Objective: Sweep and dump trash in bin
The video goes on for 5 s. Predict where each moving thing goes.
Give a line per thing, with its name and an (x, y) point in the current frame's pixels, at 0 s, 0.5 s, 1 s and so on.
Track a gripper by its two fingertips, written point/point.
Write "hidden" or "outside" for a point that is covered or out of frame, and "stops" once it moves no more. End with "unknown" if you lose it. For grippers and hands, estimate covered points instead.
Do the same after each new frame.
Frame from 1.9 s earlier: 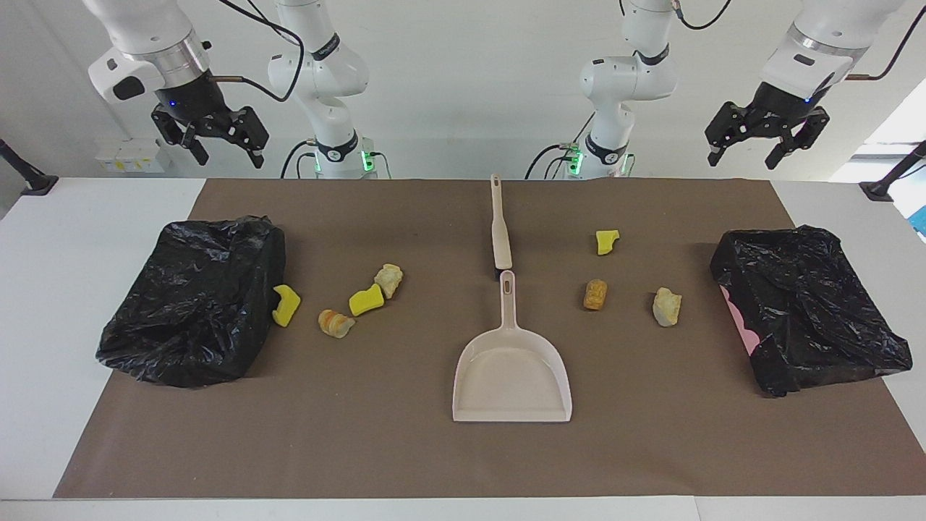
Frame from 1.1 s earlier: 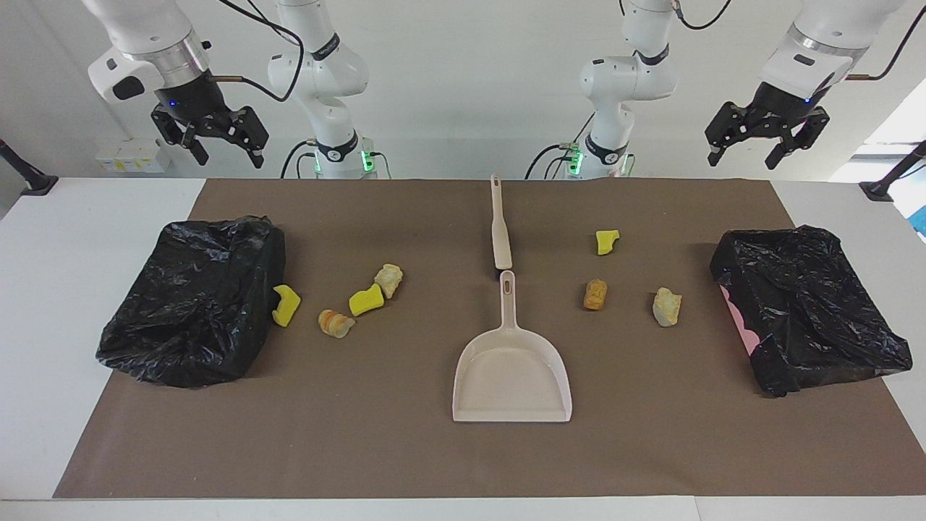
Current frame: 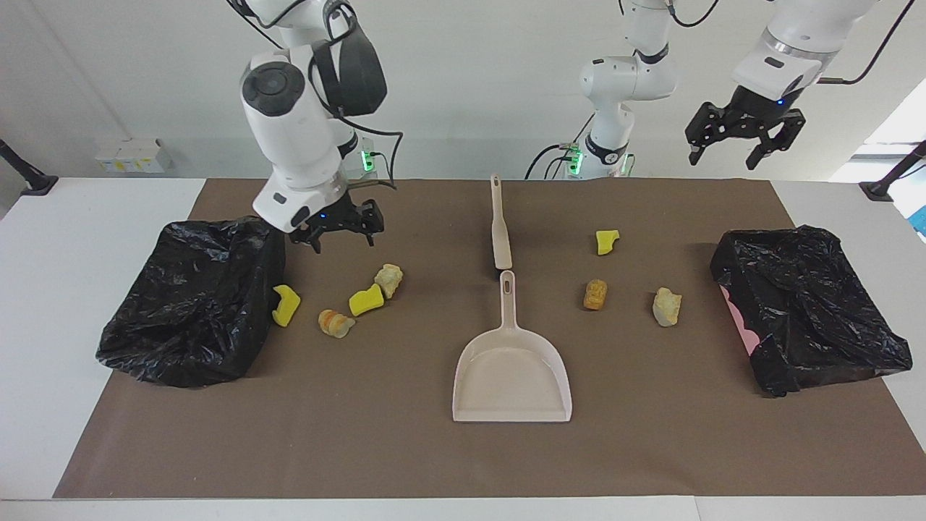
beige dustpan: (511, 365) (511, 365) (511, 365) (511, 365) (510, 365) (508, 365) (508, 363) (502, 353) (489, 320) (479, 311) (472, 307)
beige hand brush with black bristles: (499, 230) (499, 230) hidden hidden hidden hidden hidden hidden (679, 275) (677, 276) (667, 276)
robot's left gripper: (693, 162)/(746, 165) (601, 159)/(647, 165) (529, 175)/(569, 179) (490, 185)/(525, 188) (481, 199)/(511, 200) (494, 203)/(504, 203) (520, 208)/(529, 207) (597, 225)/(607, 224) (662, 239)/(672, 237) (668, 239)/(678, 237) (637, 235)/(647, 234)
robot's right gripper: (322, 250)/(371, 244) (404, 281)/(450, 277) (466, 300)/(511, 299) (489, 301)/(531, 301) (483, 305)/(518, 306) (493, 307)/(507, 307) (489, 309)/(503, 308) (457, 296)/(470, 291) (434, 277)/(443, 268) (420, 284)/(424, 273) (418, 286)/(421, 275)

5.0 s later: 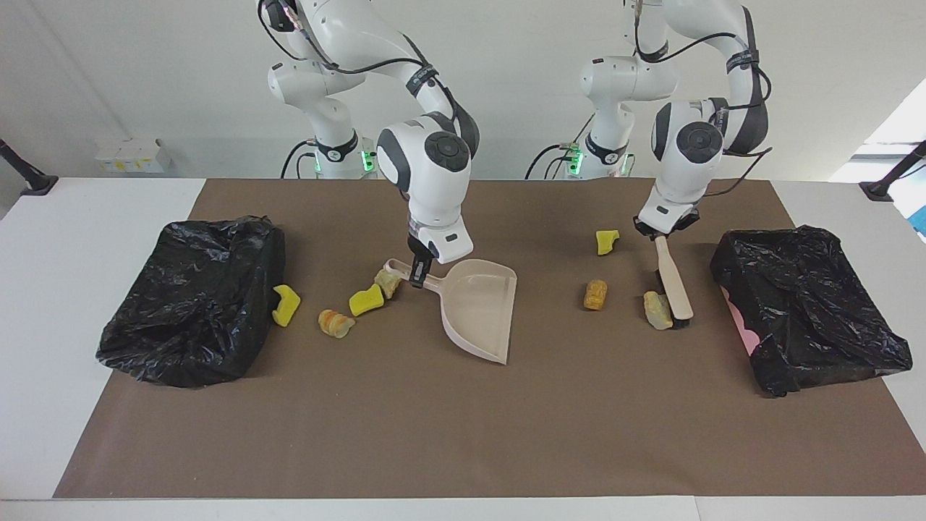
beige hand brush with black bristles: (670, 276) (604, 262) (591, 259) (561, 258) (535, 247) (561, 230) (605, 215) (629, 208) (608, 232) (586, 255) (552, 269)
small yellow sponge piece: (606, 240) (606, 240) (606, 240) (606, 240) (606, 240) (606, 240) (606, 240) (604, 242) (589, 258) (571, 274) (535, 288)
brown bread roll piece: (595, 294) (568, 291) (558, 290) (529, 291) (490, 283) (476, 280) (475, 279) (474, 278) (470, 276) stops
pale bread chunk: (658, 310) (592, 296) (581, 292) (551, 292) (512, 287) (493, 289) (493, 288) (493, 286) (490, 283) stops
robot's left gripper: (639, 236)/(649, 235) (589, 223)/(599, 222) (563, 219)/(572, 219) (523, 213)/(533, 214) (505, 210)/(515, 211) (560, 186)/(570, 186) (594, 171)/(604, 167) (599, 172)/(607, 167) (575, 199)/(582, 194) (547, 235)/(555, 231) (521, 241)/(529, 238)

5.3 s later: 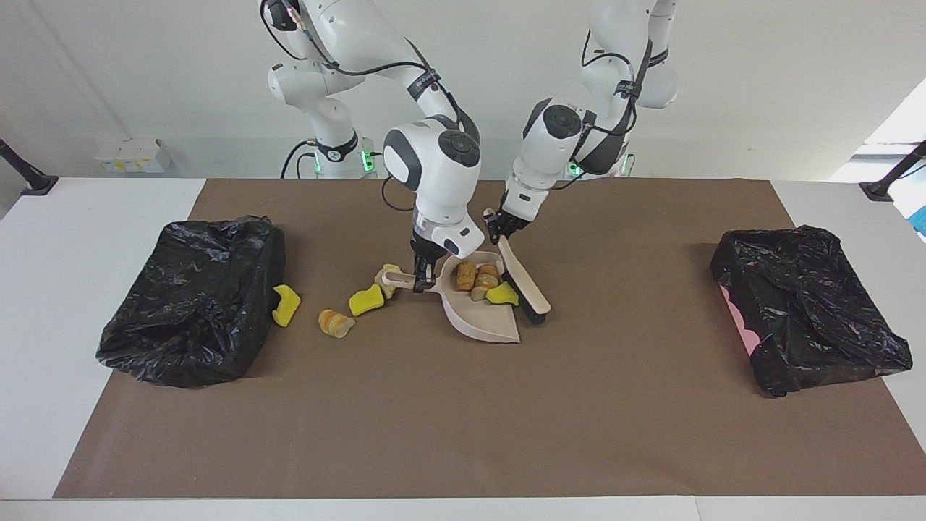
beige dustpan: (472, 295) (470, 296) (460, 302) (453, 305) (457, 304) (463, 304) (453, 305) (402, 299) (376, 296) (285, 279) (165, 260)
beige hand brush with black bristles: (521, 274) (511, 279) (518, 279) (522, 279) (518, 283) (505, 292) (507, 288) (523, 249) (526, 232) (521, 217) (515, 201)
small yellow sponge piece: (502, 295) (488, 301) (497, 305) (504, 308) (498, 311) (485, 320) (478, 331) (429, 325) (403, 321) (308, 305) (186, 287)
brown bread roll piece: (464, 275) (456, 276) (447, 282) (442, 285) (445, 285) (451, 285) (444, 285) (395, 279) (370, 274) (284, 256) (172, 234)
pale bread chunk: (485, 281) (473, 288) (465, 293) (461, 296) (465, 296) (469, 296) (462, 296) (416, 290) (392, 286) (305, 270) (190, 253)
robot's left gripper: (494, 242)/(503, 240) (482, 244)/(491, 242) (495, 247)/(503, 245) (493, 244)/(502, 242) (482, 249)/(491, 248) (468, 260)/(476, 259) (479, 247)/(488, 246) (511, 208)/(521, 207) (514, 178)/(524, 178) (504, 175)/(513, 174) (502, 174)/(511, 173)
robot's right gripper: (418, 291)/(417, 280) (416, 292)/(415, 281) (406, 304)/(406, 292) (395, 306)/(395, 294) (401, 305)/(401, 293) (403, 304)/(405, 292) (393, 308)/(394, 296) (331, 303)/(333, 290) (255, 290)/(259, 276) (162, 260)/(169, 247) (72, 240)/(81, 227)

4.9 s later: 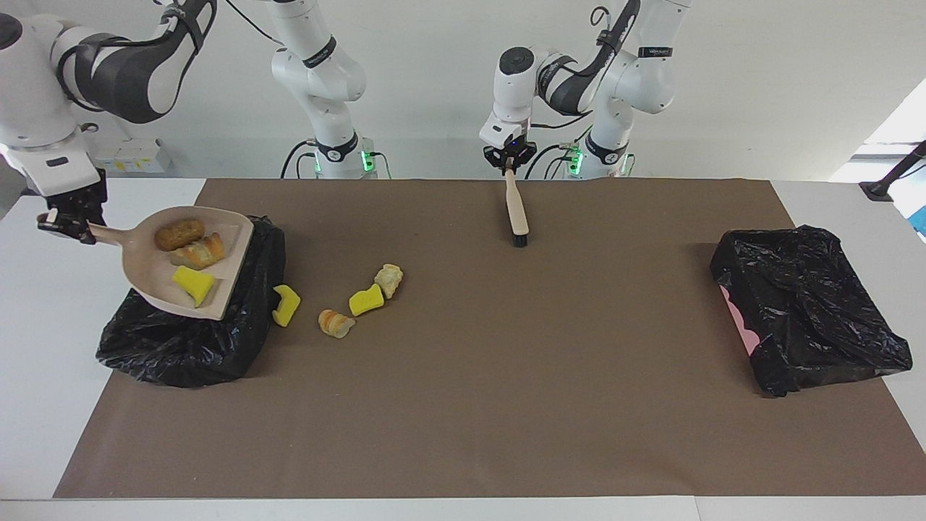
beige dustpan: (174, 259) (128, 259) (93, 246) (62, 238) (41, 221) (63, 225) (119, 243) (203, 271) (301, 303) (383, 330) (432, 339)
small yellow sponge piece: (194, 285) (160, 291) (154, 292) (162, 294) (165, 294) (165, 294) hidden (165, 294) stops
brown bread roll piece: (179, 233) (159, 240) (190, 256) (200, 262) (200, 262) (200, 262) hidden (200, 262) stops
pale bread chunk: (198, 252) (171, 262) (188, 280) stops
robot's left gripper: (502, 174)/(511, 173) (500, 175)/(519, 174) (500, 187)/(533, 186) (525, 220)/(565, 222) (597, 209)/(645, 214) (676, 171)/(730, 175) (718, 160)/(773, 165) (731, 160)/(786, 164) stops
robot's right gripper: (87, 241)/(96, 228) (30, 227)/(40, 214) outside outside outside outside (29, 201)/(39, 188) (121, 239)/(130, 227) (232, 272)/(242, 261) (348, 286)/(360, 278) (429, 286)/(443, 282)

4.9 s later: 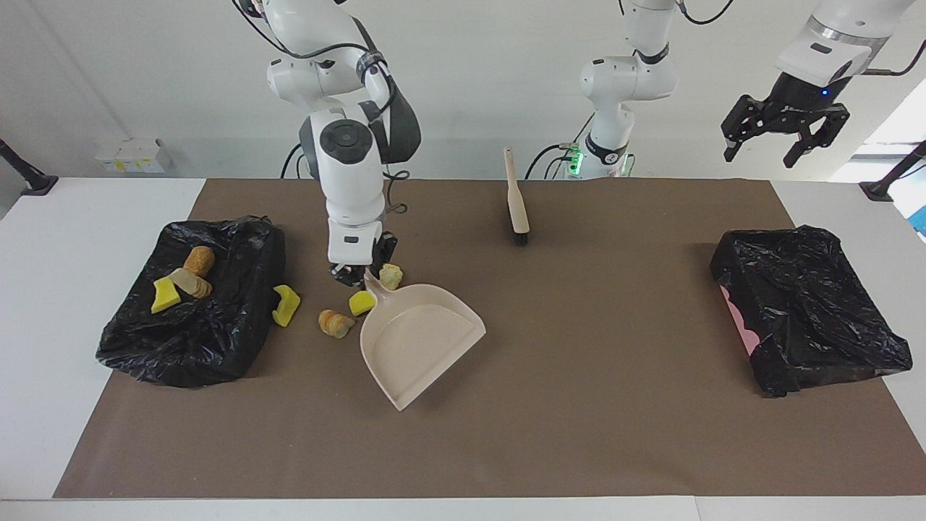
beige dustpan: (415, 336) (508, 351) stops
robot's left gripper: (733, 158)/(788, 163) (732, 158)/(787, 163) (733, 158)/(788, 163) (733, 158)/(788, 163) (733, 158)/(788, 163) (727, 160)/(783, 166) (669, 200)/(725, 208) (553, 268)/(601, 272) (485, 284)/(525, 286) (485, 290)/(524, 290) (492, 297)/(510, 296)
robot's right gripper: (415, 287)/(428, 282) (487, 294)/(501, 293) (483, 300)/(519, 297) (480, 267)/(521, 264) (476, 228)/(516, 224) (476, 200)/(513, 195) (487, 182)/(520, 179) (493, 177)/(522, 173) (508, 178)/(517, 178) stops

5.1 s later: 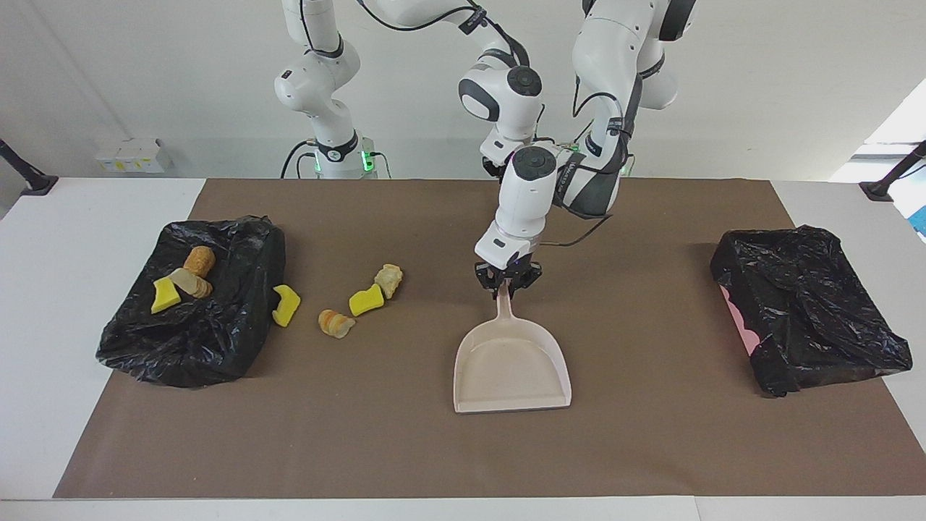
beige dustpan: (511, 356) (509, 359) (505, 345) (514, 327) (515, 297) (511, 282) (509, 278) stops
beige hand brush with black bristles: hidden (488, 205) (455, 219) (418, 240) (317, 264) (293, 275) (326, 277) (384, 271) (439, 254) (469, 245) (422, 269)
yellow and green sponge piece: (287, 304) (287, 304) (287, 304) (287, 304) (287, 304) (287, 304) (310, 302) (364, 299) (425, 288) (468, 281) (453, 289)
striped croissant piece: (336, 323) (336, 323) (336, 323) (336, 323) (336, 323) (336, 323) (352, 325) (399, 322) (444, 314) (457, 313) (457, 313)
yellow sponge piece: (366, 300) (366, 300) (366, 300) (366, 300) (366, 300) (366, 300) (373, 300) (408, 293) (463, 278) (500, 266) (499, 266)
pale bread chunk: (388, 279) (388, 279) (388, 279) (388, 279) (388, 279) (388, 279) (389, 278) (407, 271) (443, 259) (464, 251) (459, 253)
robot's left gripper: (494, 297)/(508, 297) (502, 293)/(515, 294) (545, 266)/(557, 272) (568, 253)/(577, 263) (567, 250)/(575, 260) (560, 249)/(566, 259) stops
robot's right gripper: (502, 182)/(511, 181) (478, 182)/(488, 183) (423, 208)/(433, 210) (360, 238)/(371, 241) (315, 235)/(325, 240) (307, 241)/(317, 245) (336, 244)/(347, 247) (380, 238)/(390, 239) (434, 224)/(444, 223) (462, 204)/(472, 202) (401, 240)/(412, 239)

